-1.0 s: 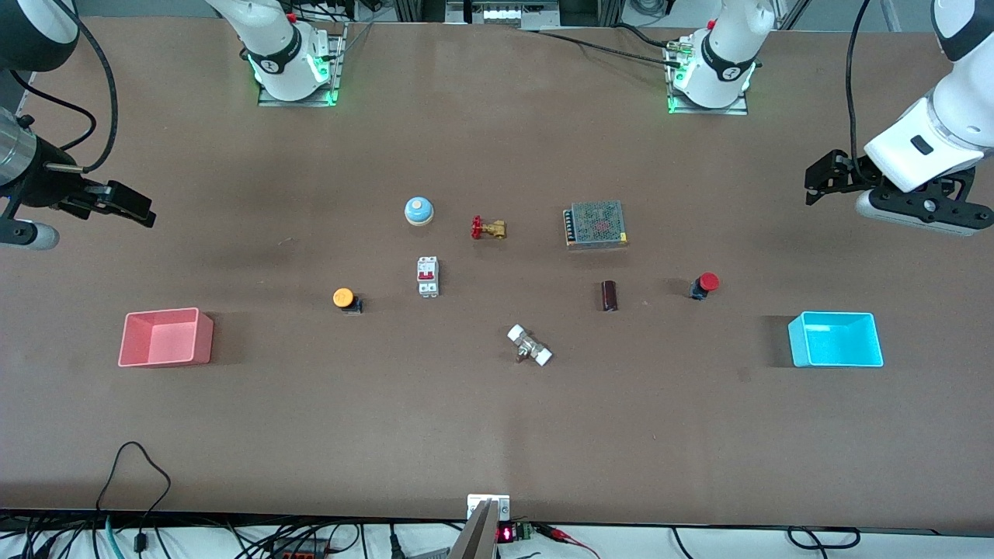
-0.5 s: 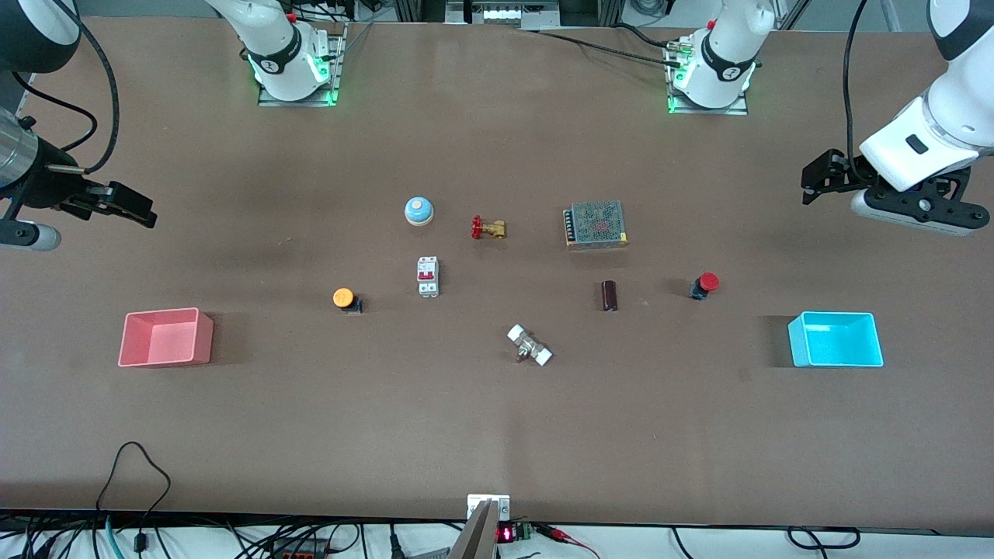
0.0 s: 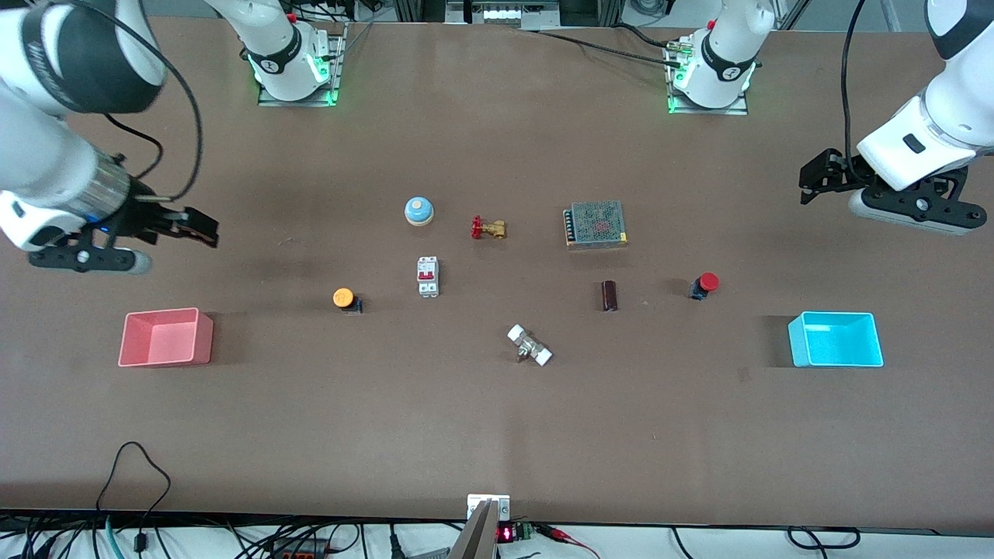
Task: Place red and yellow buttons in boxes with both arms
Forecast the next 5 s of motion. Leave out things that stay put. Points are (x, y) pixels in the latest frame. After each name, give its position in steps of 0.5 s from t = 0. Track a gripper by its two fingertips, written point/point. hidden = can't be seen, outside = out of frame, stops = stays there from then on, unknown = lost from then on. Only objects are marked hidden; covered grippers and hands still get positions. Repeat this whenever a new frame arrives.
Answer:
yellow push button: (346, 300) (346, 300) (346, 300) (346, 300) (346, 300) (346, 300) (333, 301) (263, 303) (169, 310) (158, 329) (154, 341)
red push button: (704, 286) (704, 286) (704, 286) (704, 286) hidden hidden hidden hidden hidden hidden (840, 328)
robot's left gripper: (804, 199)/(867, 213) (805, 199)/(867, 213) (779, 204)/(836, 218) (729, 262)/(776, 276) (704, 272)/(745, 287) (689, 275)/(728, 292) (686, 280)/(719, 295) (694, 286)/(708, 292) (737, 294)/(753, 299) (817, 310)/(834, 311) (826, 330)/(842, 329)
robot's right gripper: (156, 239)/(211, 242) (240, 272)/(288, 274) (294, 292)/(337, 292) (317, 299)/(358, 298) (325, 302)/(365, 300) (335, 303)/(358, 302) (338, 305)/(354, 304) (251, 305)/(268, 302) (149, 310)/(169, 306) (134, 336)/(153, 333) (147, 348)/(165, 344)

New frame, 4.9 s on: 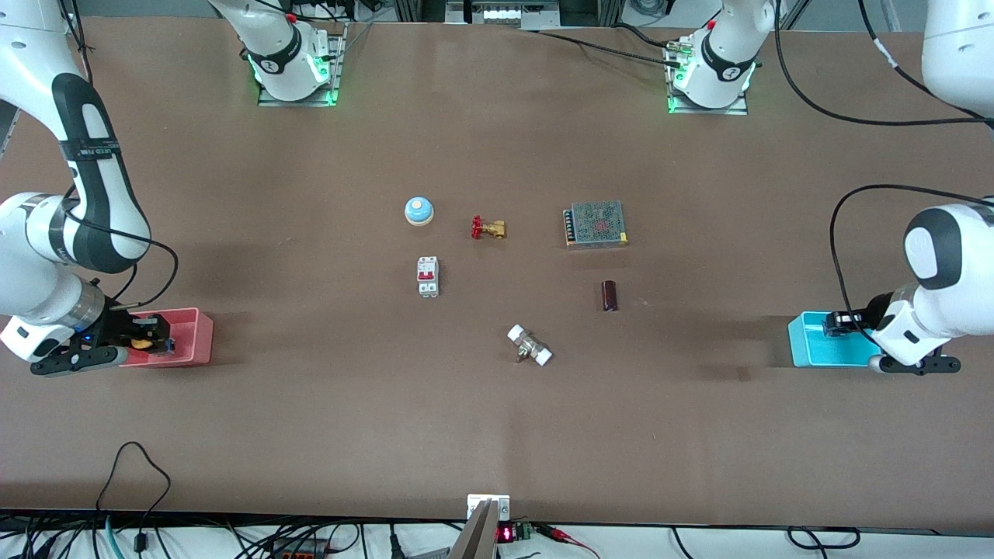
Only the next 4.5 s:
robot's left gripper: (829, 325)/(846, 325) (821, 335)/(835, 333) (822, 342)/(836, 341) (821, 341)/(835, 339) (813, 342)/(844, 339) (829, 329)/(871, 326) (825, 277)/(880, 279) (817, 243)/(880, 249) (822, 196)/(882, 200) (817, 203)/(877, 208)
robot's right gripper: (144, 346)/(162, 343) (158, 345)/(175, 342) (160, 342)/(176, 339) (158, 341)/(176, 338) (150, 341)/(182, 336) (124, 325)/(167, 318) (100, 287)/(155, 280) (74, 217)/(138, 212) (111, 226)/(166, 225) (109, 230)/(165, 230)

